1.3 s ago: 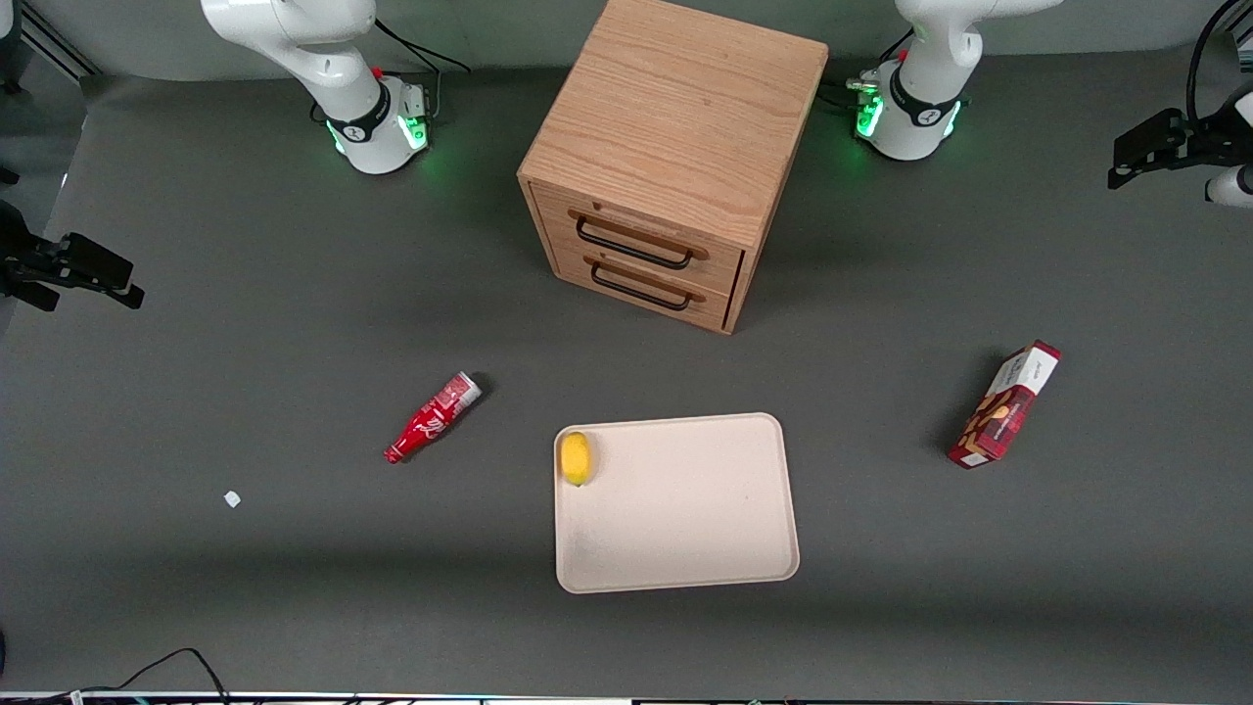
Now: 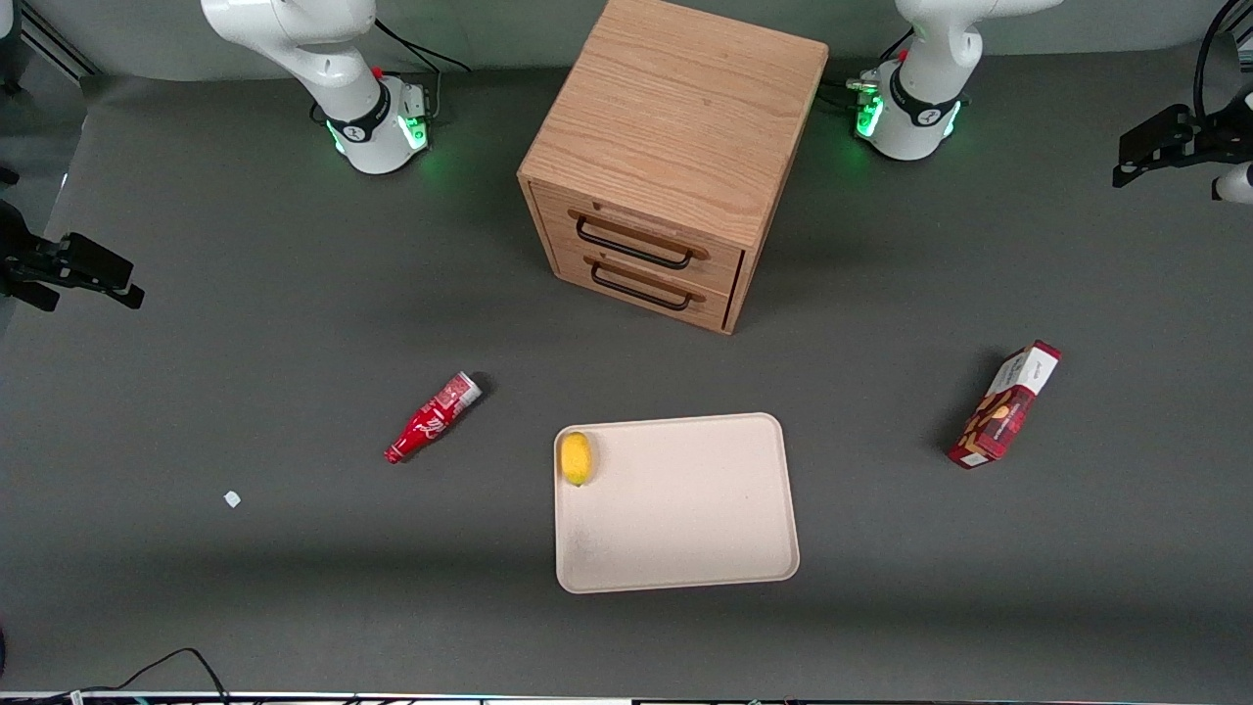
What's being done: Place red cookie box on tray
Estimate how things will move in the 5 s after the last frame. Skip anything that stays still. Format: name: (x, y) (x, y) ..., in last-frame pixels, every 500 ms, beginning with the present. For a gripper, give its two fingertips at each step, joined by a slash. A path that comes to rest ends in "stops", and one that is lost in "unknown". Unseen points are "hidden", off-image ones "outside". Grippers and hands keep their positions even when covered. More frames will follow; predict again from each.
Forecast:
red cookie box: (1004, 405) (1004, 405) (1004, 405) (1004, 405) (1004, 405) (1003, 403) (1007, 401) (1054, 377) (1101, 301) (930, 307) (842, 403)
gripper: (1118, 180)/(1210, 191) (1175, 209)/outside (1110, 331)/(1171, 370) (1019, 371)/(1070, 405) (988, 380)/(1037, 410) (993, 393)/(1010, 403) (997, 397)/(1008, 403) (1041, 381)/(1052, 388) (1099, 292)/(1115, 297) (915, 299)/(930, 300) (804, 417)/(817, 416)

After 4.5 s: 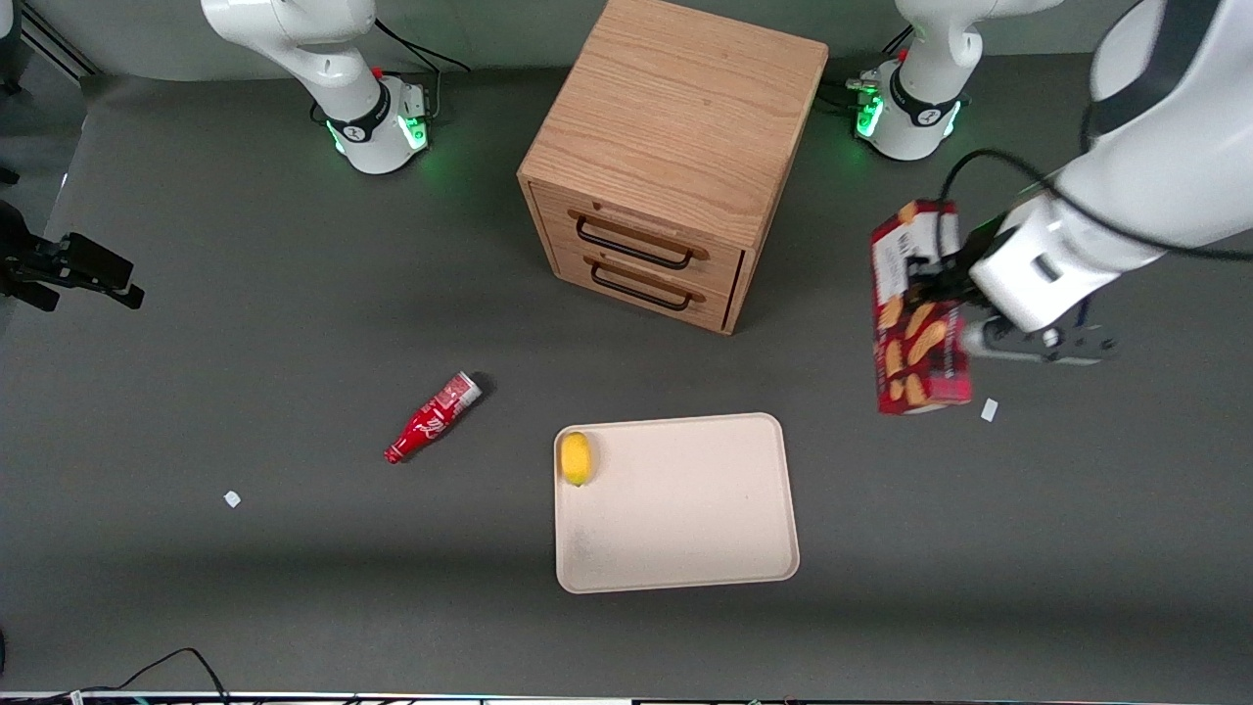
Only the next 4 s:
red cookie box: (920, 307) (837, 409) (787, 468) (774, 479) stops
gripper: (906, 304)/(922, 305) (801, 421)/(814, 420) (768, 468)/(780, 467) (763, 472)/(775, 472) (759, 474)/(781, 473) (758, 471)/(816, 466) (825, 407)/(895, 394) (1021, 295)/(1108, 293) (1138, 196)/(1230, 203)

